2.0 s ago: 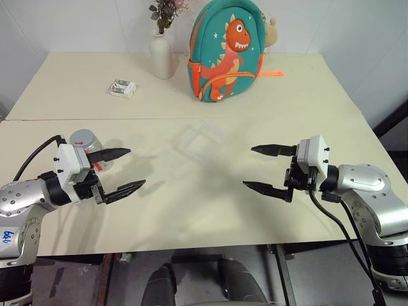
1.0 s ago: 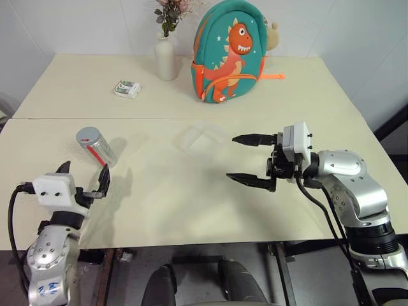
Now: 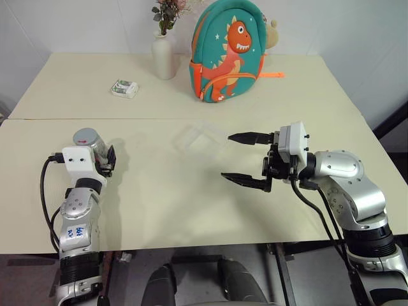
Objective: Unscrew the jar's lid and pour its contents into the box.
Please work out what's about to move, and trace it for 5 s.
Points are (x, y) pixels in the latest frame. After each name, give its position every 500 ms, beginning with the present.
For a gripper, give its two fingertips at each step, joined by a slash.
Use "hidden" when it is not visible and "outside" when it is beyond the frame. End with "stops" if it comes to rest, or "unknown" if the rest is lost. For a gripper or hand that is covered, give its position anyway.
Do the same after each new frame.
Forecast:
silver jar with red stripe: (94, 150) (122, 141) (182, 145) (186, 146) (186, 147) (184, 150) (183, 153) (184, 152) (187, 151) (186, 153) (185, 155)
grey lid with red arrow: (85, 137) (115, 129) (179, 129) (183, 130) (184, 131) (182, 133) (180, 136) (181, 135) (186, 134) (185, 135) (183, 138)
left gripper: (79, 145)/(112, 145) (112, 135)/(137, 140) (179, 137)/(193, 151) (183, 137)/(197, 152) (185, 138)/(199, 153) (186, 141)/(197, 157) (188, 144)/(196, 162) (190, 144)/(198, 162) (193, 142)/(201, 161) (193, 144)/(200, 161) (192, 146)/(199, 164)
right gripper: (227, 138)/(221, 173) (218, 132)/(209, 167) (187, 117)/(171, 145) (186, 119)/(169, 142) (184, 118)/(172, 137) (186, 115)/(178, 141) (189, 112)/(184, 144) (181, 110)/(175, 146) (177, 108)/(169, 140) (196, 104)/(188, 134) (211, 101)/(203, 129)

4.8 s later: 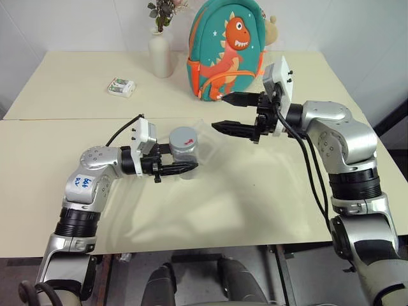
right gripper: (221, 98)/(211, 124) (198, 106)/(190, 135) (175, 114)/(169, 147) (200, 111)/(193, 140) (200, 113)/(192, 141) (175, 121)/(166, 150) (187, 119)/(178, 147) (202, 116)/(194, 143) (193, 117)/(188, 146) (179, 121)/(175, 151) (176, 124)/(172, 149)

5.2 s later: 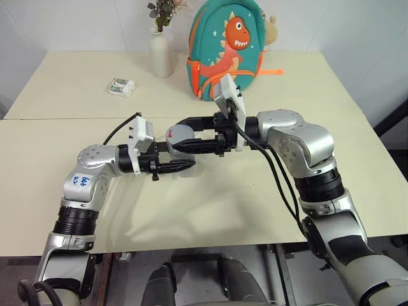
silver jar with red stripe: (182, 153) (182, 153) (175, 145) (173, 143) (168, 136) (185, 110) (202, 84) (194, 94) (159, 101) (123, 108) (114, 122)
grey lid with red arrow: (180, 136) (200, 112) (253, 154) (250, 168) (250, 168) (254, 169) (258, 171) (258, 170) (257, 169) stops
left gripper: (189, 145)/(196, 163) (189, 146)/(195, 164) (184, 138)/(190, 156) (182, 136)/(189, 153) (175, 129)/(182, 146) (188, 105)/(197, 110) (202, 81)/(212, 75) (194, 94)/(206, 90) (152, 100)/(170, 99) (109, 106)/(134, 108) (99, 123)/(128, 126)
right gripper: (175, 125)/(171, 147) (197, 103)/(191, 120) (252, 147)/(243, 157) (258, 154)/(243, 170) (273, 106)/(261, 137) (274, 107)/(260, 136) (276, 108)/(260, 136) (271, 109)/(254, 136) (262, 114)/(247, 141) (253, 119)/(239, 147) (245, 126)/(234, 155)

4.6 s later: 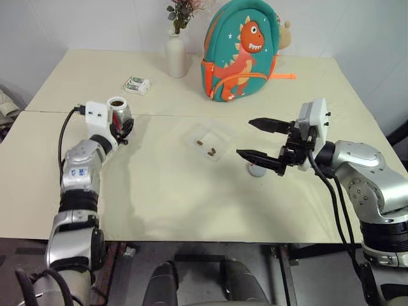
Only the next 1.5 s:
silver jar with red stripe: (121, 117) (112, 123) (104, 128) (101, 129)
left gripper: (107, 115)/(133, 118) (97, 125)/(126, 129) (94, 131)/(124, 140) (134, 135)/(147, 167)
right gripper: (248, 122)/(236, 150) (244, 127)/(233, 156) (243, 131)/(234, 162) (252, 138)/(246, 171)

